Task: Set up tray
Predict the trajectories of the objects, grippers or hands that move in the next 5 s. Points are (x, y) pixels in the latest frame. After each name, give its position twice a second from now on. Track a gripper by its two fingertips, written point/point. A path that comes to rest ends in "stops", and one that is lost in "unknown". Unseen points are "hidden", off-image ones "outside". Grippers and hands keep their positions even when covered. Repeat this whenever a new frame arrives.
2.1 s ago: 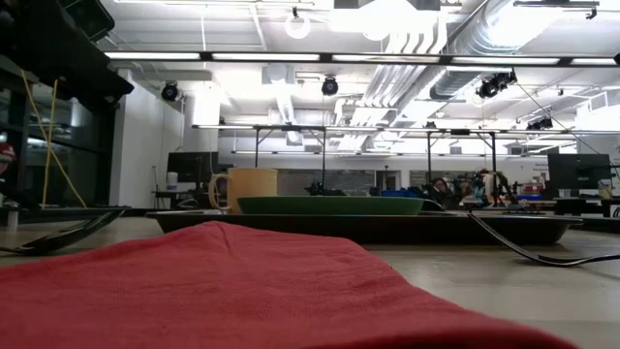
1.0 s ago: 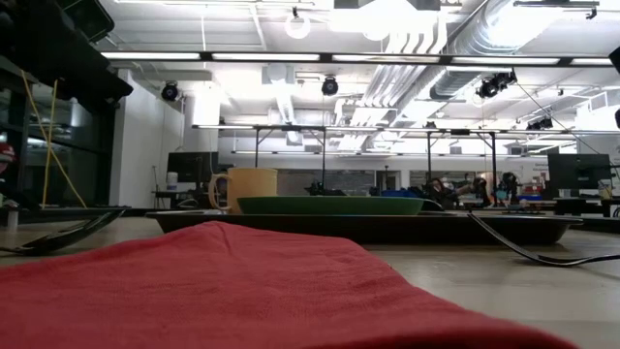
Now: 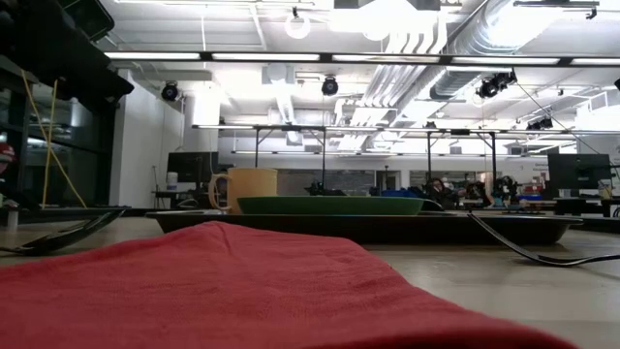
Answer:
beige bowl: hidden hidden hidden hidden (486, 31) (415, 41) (343, 50) (333, 86) (324, 121) (323, 137) (329, 149)
robot's left gripper: (132, 90)/(107, 61) (132, 90)/(107, 62) (132, 91)/(106, 64) (132, 90)/(105, 65) (133, 90)/(104, 66) (127, 100)/(98, 77) (127, 100)/(98, 77) (127, 100)/(98, 77) (127, 100)/(98, 77) (130, 96)/(100, 75) (142, 68)/(111, 48)
robot's right gripper: outside outside outside (605, 40)/(605, 40) (502, 58)/(502, 58) (408, 49)/(408, 49) (370, 69)/(370, 69) (355, 104)/(355, 104) (349, 129)/(349, 129) (354, 137)/(354, 137) (358, 150)/(358, 150)

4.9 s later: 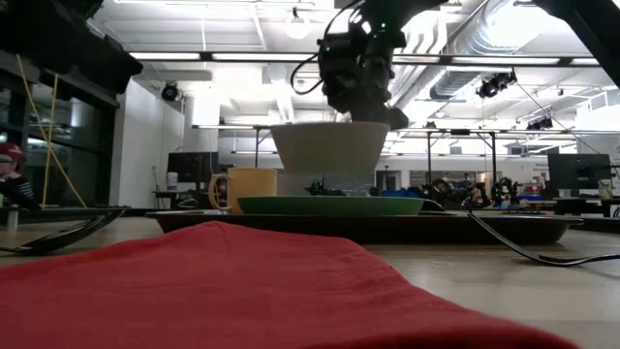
beige bowl: (329, 148) (328, 152) (326, 155) (324, 155) (324, 165) (332, 182) (327, 181) (326, 179) (326, 175) (326, 189) (325, 192)
robot's left gripper: (142, 68)/(112, 48) (142, 62)/(111, 42) (129, 47)/(96, 26) (143, 60)/(115, 40) (142, 66)/(113, 47) (142, 67)/(113, 48) (142, 68)/(113, 49) (142, 68)/(113, 49) (142, 68)/(113, 49) (141, 71)/(112, 53) (141, 73)/(112, 54)
robot's right gripper: (359, 145)/(359, 145) (357, 151)/(357, 151) (356, 151)/(356, 151) (351, 151)/(351, 151) (354, 157)/(354, 157) (358, 177)/(358, 177) (357, 176)/(357, 176) (355, 175)/(355, 175) (355, 176)/(355, 176) (355, 183)/(355, 183) (354, 183)/(359, 186)

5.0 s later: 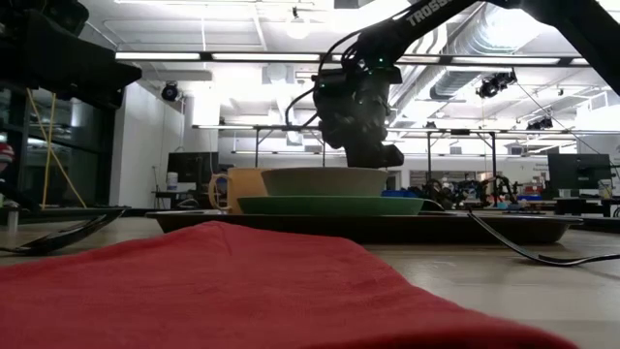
robot's left gripper: (141, 73)/(112, 54) (141, 73)/(112, 54) (141, 71)/(112, 52) (141, 71)/(112, 52) (141, 71)/(112, 53) (138, 69)/(106, 49) (137, 69)/(106, 49) (134, 66)/(100, 45) (133, 68)/(99, 47) (129, 73)/(94, 49) (124, 77)/(86, 53)
robot's right gripper: (354, 183)/(359, 186) (354, 176)/(360, 180) (353, 174)/(359, 178) (348, 172)/(353, 177) (346, 171)/(352, 176) (347, 173)/(352, 178) (340, 144)/(346, 150) (354, 90)/(358, 97) (363, 46)/(368, 55) (377, 14)/(383, 26) outside

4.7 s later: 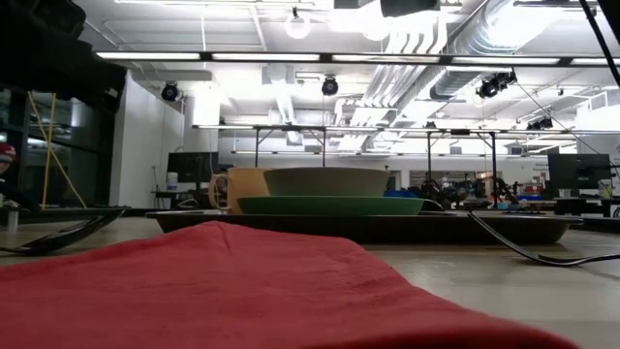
robot's left gripper: (125, 71)/(87, 47) (124, 77)/(86, 53) (111, 76)/(67, 48) (108, 83)/(64, 55) (107, 84)/(63, 54) (101, 81)/(54, 50) (101, 81)/(54, 51) (101, 82)/(54, 51) (101, 82)/(54, 52) (101, 83)/(54, 53) (101, 86)/(54, 57)
robot's right gripper: outside/(389, 12) outside (343, 46)/(361, 69) (347, 120)/(369, 141) (343, 149)/(363, 165) (363, 193)/(385, 207) (353, 228)/(374, 242) (329, 261)/(351, 275) (349, 305)/(358, 310) (355, 309)/(355, 309) (354, 300)/(355, 300)

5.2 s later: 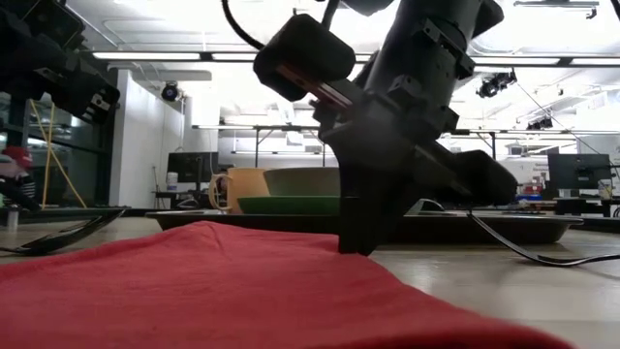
red cloth napkin: (232, 293) (257, 289) (288, 282) (356, 265) (431, 279) stops
robot's right gripper: (351, 277)/(351, 277) (335, 241)/(335, 241) (339, 200)/(339, 200) (369, 154)/(369, 154) (375, 112)/(375, 112) (378, 102)/(378, 102) (381, 159)/(397, 165) (379, 177)/(404, 182) (403, 243)/(430, 245) (396, 255)/(421, 258) (433, 298)/(437, 299)

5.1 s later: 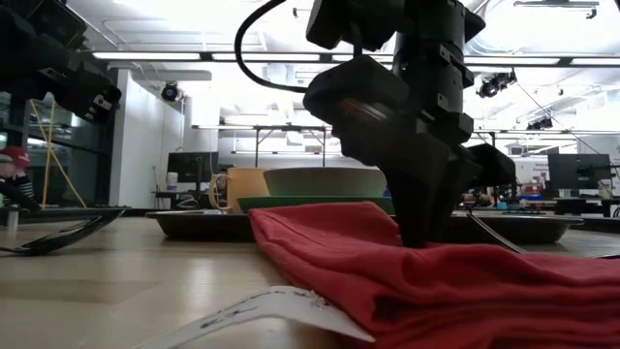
red cloth napkin: (431, 279) (430, 280) (453, 248) (453, 208) (461, 181) (459, 158) (453, 152) (447, 153) (455, 154) (462, 153) (441, 149)
robot's left gripper: (107, 84)/(63, 55) (107, 85)/(63, 56) (107, 85)/(63, 56) (111, 86)/(69, 58) (114, 87)/(73, 59) (119, 90)/(81, 63) (119, 90)/(81, 63) (122, 91)/(86, 65) (129, 94)/(99, 70) (135, 97)/(108, 74) (135, 97)/(107, 74)
robot's right gripper: (434, 299)/(436, 299) (423, 271)/(424, 271) (403, 175)/(403, 175) (400, 132)/(400, 132) (417, 102)/(417, 102) (428, 80)/(428, 80) (428, 95)/(428, 95) (428, 107)/(428, 107) (438, 98)/(438, 98) (444, 102)/(444, 102) (429, 96)/(429, 96)

